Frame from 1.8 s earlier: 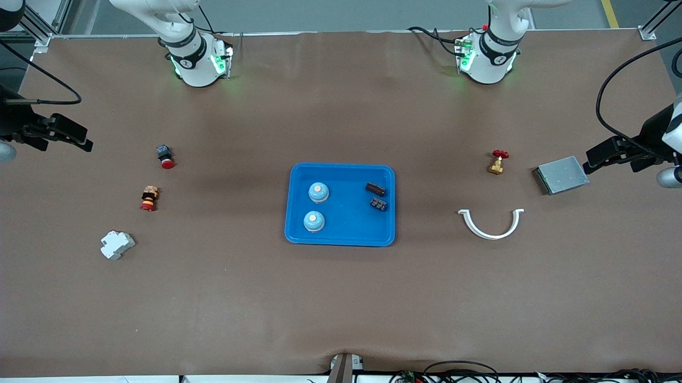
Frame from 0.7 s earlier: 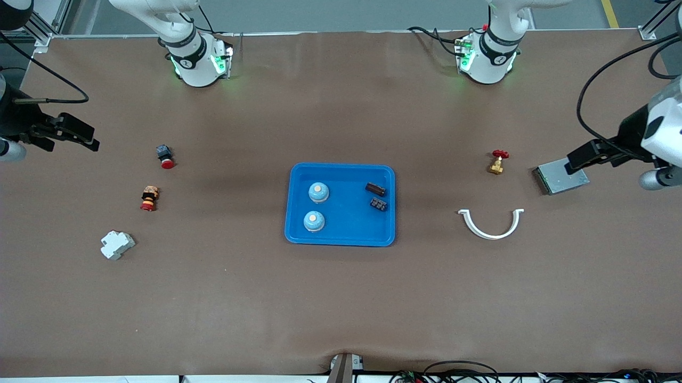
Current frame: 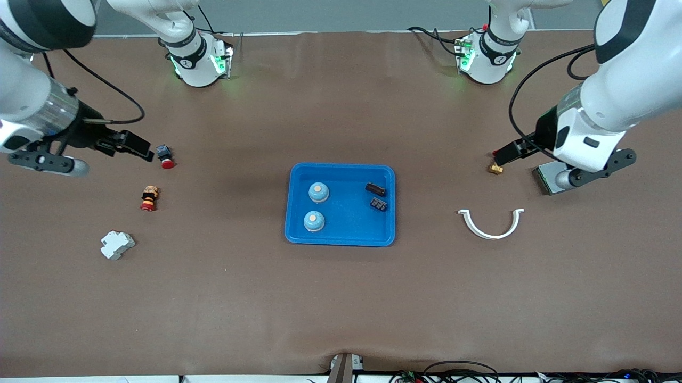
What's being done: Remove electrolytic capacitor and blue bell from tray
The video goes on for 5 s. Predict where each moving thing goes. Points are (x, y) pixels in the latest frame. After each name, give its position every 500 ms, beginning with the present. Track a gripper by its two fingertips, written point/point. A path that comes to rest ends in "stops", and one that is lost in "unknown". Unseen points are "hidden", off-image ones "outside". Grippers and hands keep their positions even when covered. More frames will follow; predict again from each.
robot's left gripper: (497, 162)/(532, 148) (451, 184)/(479, 162) (419, 211)/(438, 183) (390, 225)/(403, 196) (379, 227)/(391, 200) (374, 222)/(387, 196) (374, 220)/(386, 196) (372, 225)/(384, 201) stops
robot's right gripper: (116, 153)/(151, 158) (180, 162)/(211, 170) (229, 161)/(257, 172) (265, 166)/(291, 179) (284, 170)/(308, 184) (296, 178)/(319, 193) (300, 186)/(322, 201) (304, 187)/(325, 203) (308, 186)/(329, 201) stops

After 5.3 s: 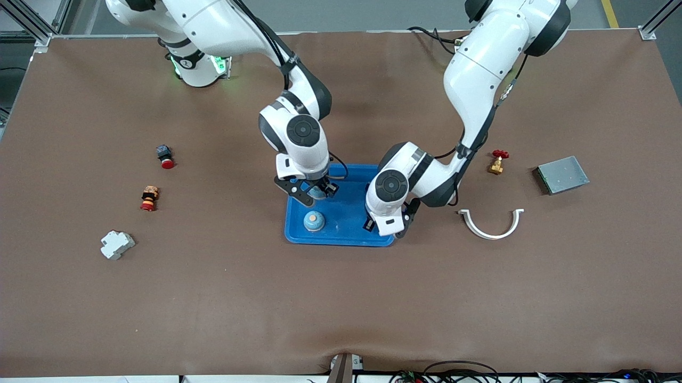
blue bell: (318, 190) (277, 190) (236, 190) (195, 189) (177, 197) (177, 204) stops
robot's left gripper: (370, 224)/(379, 205) (372, 220)/(376, 211) (371, 222)/(375, 213) (384, 230)/(388, 220) (414, 222)/(420, 213) (460, 211)/(468, 204) (476, 209)/(484, 203) (492, 215)/(501, 209) (489, 220)/(498, 215) stops
robot's right gripper: (312, 183)/(326, 194) (270, 184)/(288, 192) (217, 180)/(236, 184) (184, 187)/(203, 188) (165, 196)/(183, 196) (167, 204)/(184, 203) (166, 208)/(183, 208) (159, 210)/(185, 210) (178, 209)/(205, 213) (243, 199)/(268, 211) (289, 204)/(311, 220)

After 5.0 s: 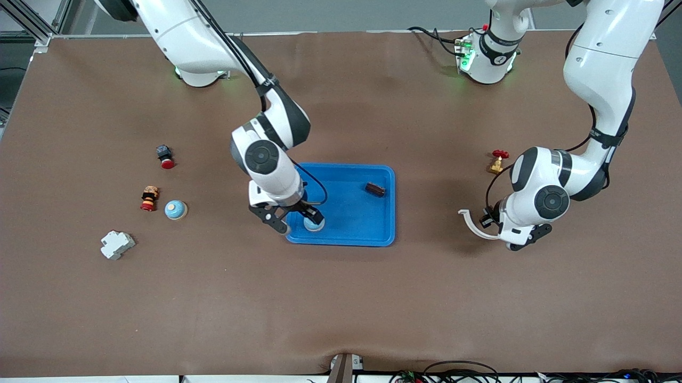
blue bell: (313, 221) (313, 221) (313, 221) (313, 223) (310, 222) (306, 220) (302, 219) (273, 216) (235, 214) (202, 212) (200, 213)
robot's left gripper: (487, 219)/(495, 214) (486, 219)/(495, 214) (481, 222)/(502, 210) (486, 221)/(510, 207) (483, 219)/(509, 202) (454, 217)/(477, 195) (415, 206)/(435, 180) (374, 207)/(387, 179) (376, 217)/(385, 190) (369, 211)/(379, 186) (368, 209)/(378, 184)
robot's right gripper: (292, 204)/(315, 220) (299, 209)/(321, 225) (301, 209)/(323, 224) (300, 212)/(322, 227) (305, 216)/(321, 227) (309, 215)/(324, 225) (303, 210)/(319, 220) (244, 209)/(262, 215) (210, 207)/(228, 210) (190, 211)/(208, 212) (190, 211)/(207, 212)

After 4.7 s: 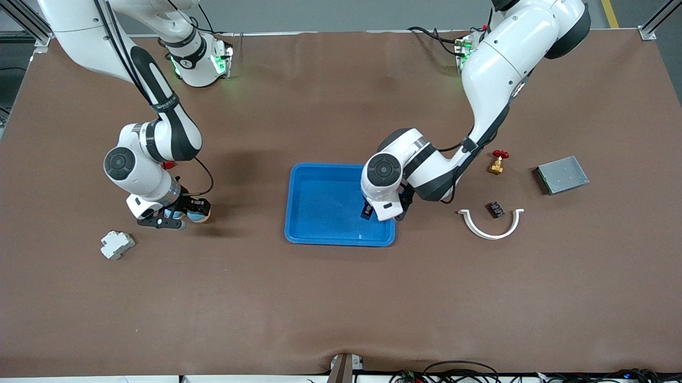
blue bell: (198, 214) (201, 213) (207, 214) (213, 214) stops
robot's left gripper: (368, 210)/(379, 185) (369, 209)/(380, 184) (370, 209)/(381, 184) (370, 207)/(378, 188) (372, 202)/(375, 194) (372, 208)/(376, 200) (398, 219)/(402, 210) (451, 244)/(456, 235) (486, 253)/(493, 245) (501, 255)/(508, 249) (500, 262)/(507, 255)
robot's right gripper: (188, 211)/(206, 213) (191, 211)/(209, 212) (197, 212)/(214, 213) (204, 212)/(221, 214) (198, 213)/(223, 215) (193, 211)/(220, 214) (158, 197)/(187, 201) (126, 176)/(159, 177) (93, 162)/(129, 162) (74, 162)/(112, 160) (45, 158)/(87, 157)

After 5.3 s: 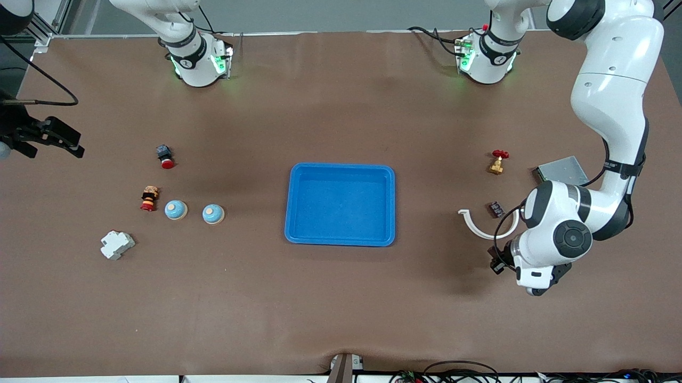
robot's left gripper: (496, 262)/(503, 256) (491, 266)/(498, 260) (492, 267)/(499, 261) (493, 268)/(500, 262) (493, 273)/(507, 260) (504, 275)/(526, 257) (533, 267)/(558, 251) (553, 255)/(582, 241) (566, 248)/(598, 235) (587, 236)/(622, 226) (591, 227)/(629, 216)
robot's right gripper: (37, 155)/(81, 154) (29, 156)/(74, 156) (21, 150)/(67, 150) (21, 150)/(67, 150) (27, 151)/(72, 150) (27, 151)/(73, 150) (28, 149)/(73, 149) (35, 149)/(79, 149) (35, 148)/(78, 149) (28, 147)/(72, 147) (22, 143)/(67, 143)

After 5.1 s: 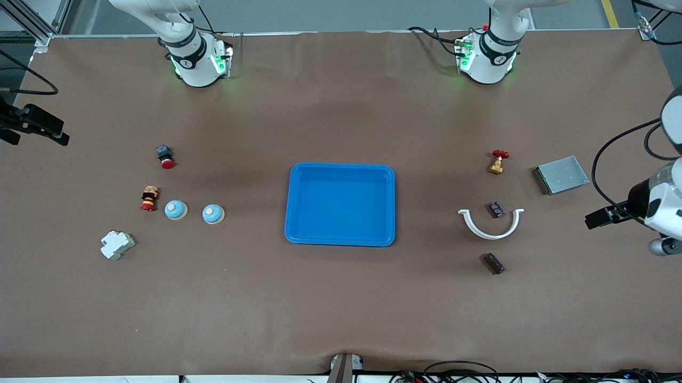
robot's left gripper: (590, 225)/(628, 215) (623, 208)/(657, 196) (632, 174)/(670, 165) (611, 172)/(656, 169) (607, 179)/(651, 176) (595, 185)/(639, 182) (606, 180)/(654, 179) (607, 171)/(653, 167) (590, 183)/(633, 179) (594, 186)/(638, 182) (595, 186)/(639, 182)

